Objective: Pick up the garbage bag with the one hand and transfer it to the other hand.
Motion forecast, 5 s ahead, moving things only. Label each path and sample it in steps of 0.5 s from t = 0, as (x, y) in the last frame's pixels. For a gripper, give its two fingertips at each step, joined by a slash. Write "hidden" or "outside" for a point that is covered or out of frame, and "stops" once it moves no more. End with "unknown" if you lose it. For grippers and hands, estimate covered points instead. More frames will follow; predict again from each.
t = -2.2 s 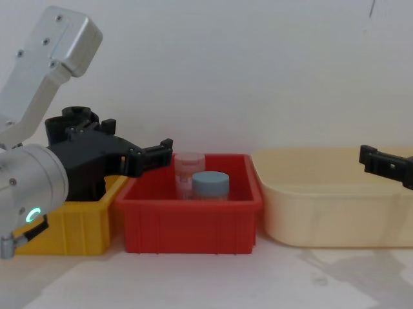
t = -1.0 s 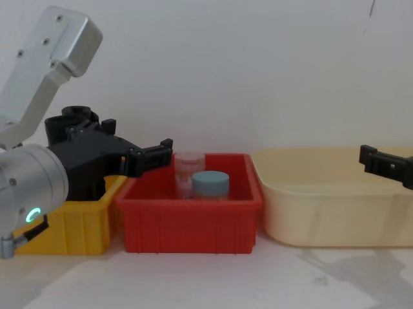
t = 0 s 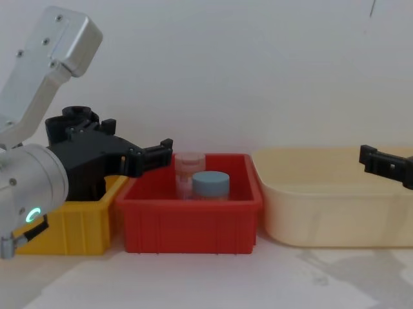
black garbage bag roll: (75, 175) (75, 175) (75, 175) (75, 175) (75, 175) (75, 175) (76, 175) (77, 174) (80, 172) (74, 152) (78, 98)
robot's left gripper: (118, 124)/(172, 146) (118, 124)/(172, 146) (104, 130)/(159, 152) (72, 136)/(128, 153) (34, 147)/(91, 158) (39, 151)/(93, 161) (58, 145)/(109, 156) (71, 143)/(110, 153) (80, 144)/(104, 151) (74, 128)/(95, 133) (69, 57)/(90, 61)

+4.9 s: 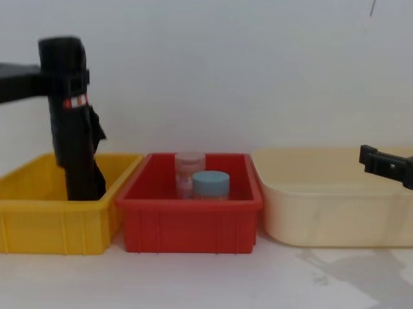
black garbage bag roll: (70, 102) (111, 83) (151, 64) (187, 64) (223, 64) (255, 64) (267, 68) (271, 70) (275, 70) (277, 71) (273, 85)
robot's left gripper: (67, 73)/(88, 77) (97, 32)/(117, 33) (142, 34)/(160, 30) (187, 31)/(204, 25) (228, 32)/(245, 26) (253, 34)/(269, 27) (272, 39)/(288, 33) (287, 39)/(303, 34) (292, 40)/(308, 35) (294, 40)/(309, 35) (293, 40)/(313, 34)
robot's right gripper: (363, 150)/outside (361, 149)/outside (336, 138)/(388, 126) (294, 109)/(343, 98) (268, 100)/(315, 89) (254, 98)/(301, 86) (241, 104)/(285, 87) (225, 114)/(269, 94) (220, 117)/(263, 102) (228, 114)/(255, 107) (228, 115)/(255, 107)

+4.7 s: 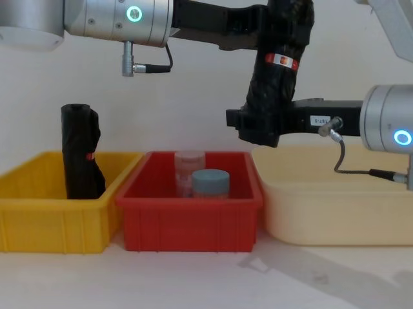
black garbage bag roll: (277, 71) (271, 94) (281, 115) (304, 159) (307, 170) stops
robot's left gripper: (294, 40)/(310, 35) (290, 42)/(317, 33) (271, 42)/(309, 29) (249, 16)/outside outside (196, 8)/outside (152, 67)/(196, 52) (125, 103)/(171, 89) (118, 112)/(164, 100) (115, 116)/(162, 103) (114, 116)/(161, 104)
robot's right gripper: (228, 114)/(255, 107) (230, 113)/(257, 107) (250, 113)/(278, 107) (280, 102)/(310, 97) (305, 71)/(336, 71) (324, 58)/(356, 56) (315, 73)/(352, 61) (303, 88)/(352, 66) (302, 92)/(350, 68) (280, 104)/(325, 76) (251, 113)/(294, 85)

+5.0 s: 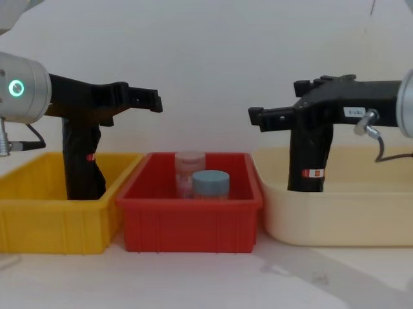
toothpick jar with blue lid: (210, 201) (210, 201) (210, 201) (210, 201) (210, 201) (210, 201) (210, 201) (210, 201) (212, 201) (216, 192) (222, 167)
robot's right gripper: (251, 113)/(294, 85) (234, 121)/(279, 100) (216, 144)/(261, 122) (205, 157)/(249, 134) (193, 169)/(237, 145) (186, 177)/(229, 154) (182, 186)/(225, 162) (184, 185)/(226, 162) (188, 185)/(227, 162) (192, 183)/(220, 166) (192, 174)/(221, 159)

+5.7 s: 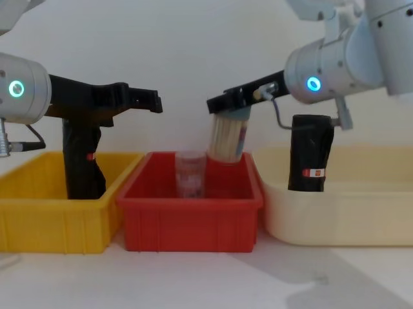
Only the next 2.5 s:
toothpick jar with blue lid: (229, 132) (262, 112) (279, 148) (282, 179) stops
robot's right gripper: (209, 106)/(239, 96) (244, 81)/(274, 73) (271, 71)/(309, 60) (280, 68)/(327, 52) (271, 70)/(321, 53) (258, 65)/(310, 48)

